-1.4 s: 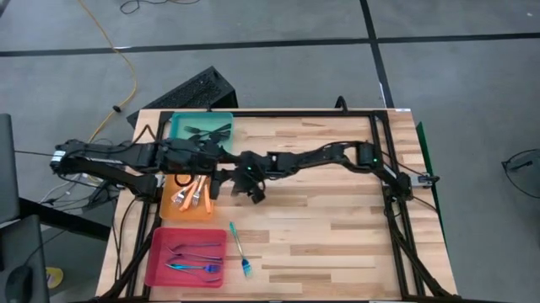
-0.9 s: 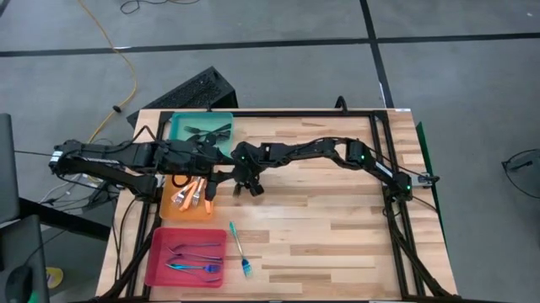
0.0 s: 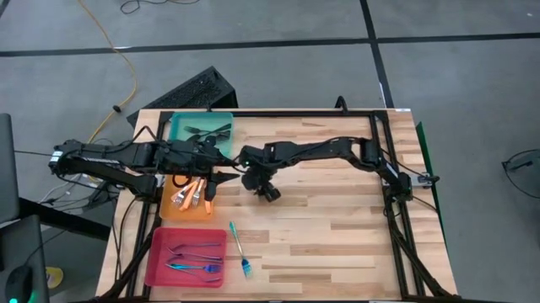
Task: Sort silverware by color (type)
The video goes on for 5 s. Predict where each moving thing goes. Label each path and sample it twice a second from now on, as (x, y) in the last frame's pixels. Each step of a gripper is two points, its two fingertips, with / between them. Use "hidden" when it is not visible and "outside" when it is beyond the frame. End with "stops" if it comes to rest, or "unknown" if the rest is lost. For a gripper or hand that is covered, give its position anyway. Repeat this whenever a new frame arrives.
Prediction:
black fork: (254, 180) (255, 181) (256, 181) (257, 182) (257, 181) (256, 181) hidden (268, 153) (268, 154) (256, 166) (252, 170)
robot's left gripper: (239, 166)/(240, 175) (239, 166)/(239, 175) (239, 166)/(239, 175) (239, 166)/(239, 175) (239, 165)/(239, 175) (239, 165)/(239, 174) (239, 164)/(240, 173) (235, 157)/(237, 167) (239, 156)/(239, 165) (254, 161)/(255, 170) (256, 165)/(257, 169)
robot's right gripper: (255, 195)/(249, 186) (252, 176)/(254, 167) (258, 181)/(262, 173) (257, 182)/(261, 174) (256, 182)/(260, 173) (255, 188)/(259, 180) (258, 183)/(258, 183) (267, 170)/(267, 169) (273, 157)/(273, 156) (257, 168)/(257, 168) (255, 170)/(256, 170)

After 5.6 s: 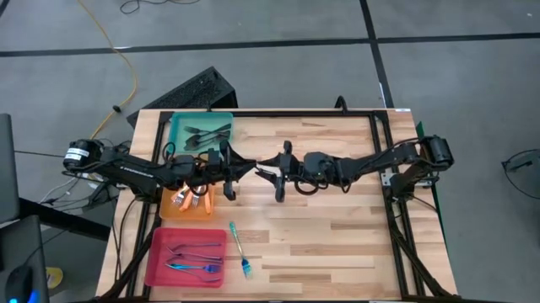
black fork: (253, 167) (252, 155) (252, 137) (220, 124) (211, 133) (207, 136) (207, 136) (207, 136) (207, 136) hidden hidden
robot's left gripper: (256, 163)/(256, 163) (255, 152)/(255, 152) (257, 136)/(257, 136) (220, 117)/(220, 117) (210, 121)/(210, 121) (205, 135)/(205, 135) (207, 139)/(207, 139) (207, 133)/(208, 137) (232, 126)/(233, 130) (239, 146)/(239, 152) (241, 157)/(241, 163)
robot's right gripper: (255, 172)/(258, 162) (258, 169)/(262, 153) (266, 164)/(271, 149) (273, 167)/(277, 153) (276, 170)/(280, 155) (280, 173)/(284, 159) (280, 173)/(284, 159) (280, 173)/(284, 160) (265, 205)/(263, 188) (247, 237)/(240, 221) (233, 242)/(225, 229)

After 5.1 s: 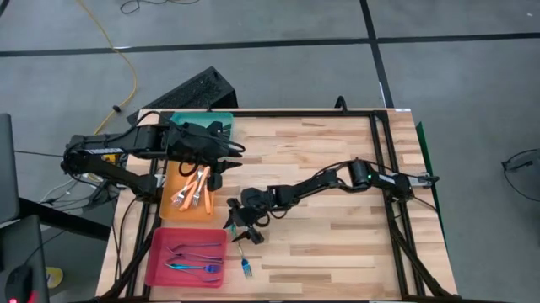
iridescent blue-green fork: (240, 250) (240, 249) (246, 239) (265, 204) (268, 197) (268, 197) (268, 197) (269, 197) (270, 198) (275, 194) (290, 169)
robot's right gripper: (232, 242)/(224, 229) (234, 232)/(228, 219) (246, 218)/(244, 205) (259, 189)/(259, 175) (270, 199)/(264, 186) (271, 203)/(262, 191) (269, 201)/(261, 189) (273, 200)/(265, 190) (273, 198)/(273, 197) (273, 194)/(273, 193) (289, 172)/(288, 171)

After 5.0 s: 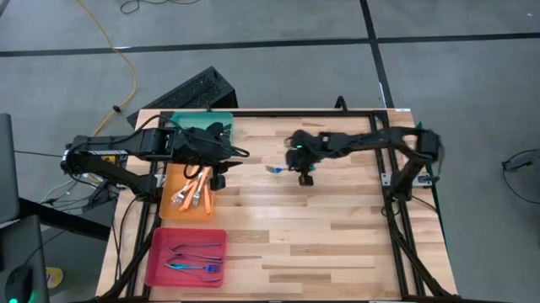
iridescent blue-green fork: (290, 169) (289, 156) (286, 145) (287, 142) (283, 142) (269, 140) (244, 133) stops
robot's left gripper: (241, 156)/(242, 162) (263, 155)/(264, 161) (267, 146)/(270, 152) (273, 142)/(276, 147) (271, 137)/(275, 142) (271, 135)/(275, 140) (260, 139)/(264, 145) (253, 139)/(257, 145) (238, 124)/(242, 129) (245, 128)/(248, 133) (248, 126)/(252, 134)
robot's right gripper: (289, 172)/(288, 171) (283, 155)/(283, 154) (281, 149)/(281, 148) (281, 142)/(281, 141) (284, 139)/(284, 138) (283, 140)/(283, 140) (280, 156)/(281, 152) (273, 148)/(276, 138) (270, 155)/(274, 143) (270, 157)/(273, 146) (280, 168)/(281, 157)

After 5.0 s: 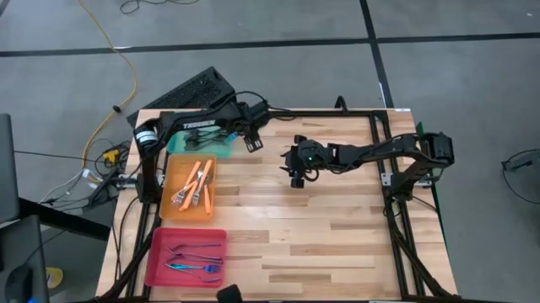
iridescent blue-green fork: (244, 133) (244, 133) (245, 132) (246, 132) (249, 129) (252, 121) (245, 133) (224, 207) (196, 252) (187, 254) (191, 258)
robot's left gripper: (248, 126)/(252, 134) (241, 127)/(245, 136) (237, 130)/(240, 140) (239, 135)/(239, 135) (248, 131)/(248, 131) (253, 115)/(253, 115) (233, 143)/(233, 143) (209, 216)/(209, 216) (185, 258)/(185, 258) (176, 261)/(176, 261) (183, 261)/(183, 261)
robot's right gripper: (280, 168)/(281, 157) (282, 174)/(283, 163) (283, 175)/(283, 164) (282, 174)/(283, 165) (284, 179)/(285, 171) (290, 189)/(289, 182) stops

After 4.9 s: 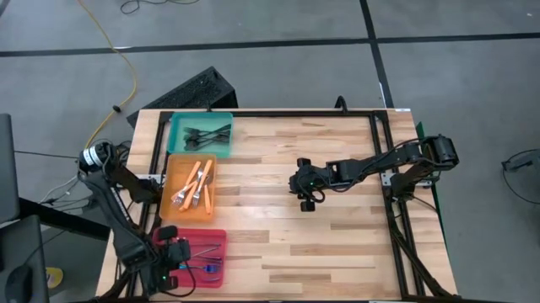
robot's left gripper: (183, 261)/(183, 261) (188, 267)/(188, 267) (184, 266)/(184, 266) (183, 263)/(182, 267) (183, 261)/(182, 271) (194, 256)/(194, 263) (200, 223)/(196, 229) (178, 200)/(170, 210) (159, 197)/(149, 207) (164, 200)/(153, 209) (170, 209)/(160, 218)
robot's right gripper: (289, 192)/(289, 184) (289, 192)/(289, 184) (289, 192)/(289, 184) (289, 193)/(289, 185) (289, 193)/(289, 185) (282, 191)/(282, 183) (291, 178)/(291, 168) (337, 145)/(338, 135) (355, 141)/(356, 132) (368, 144)/(369, 136) (352, 150)/(354, 144)

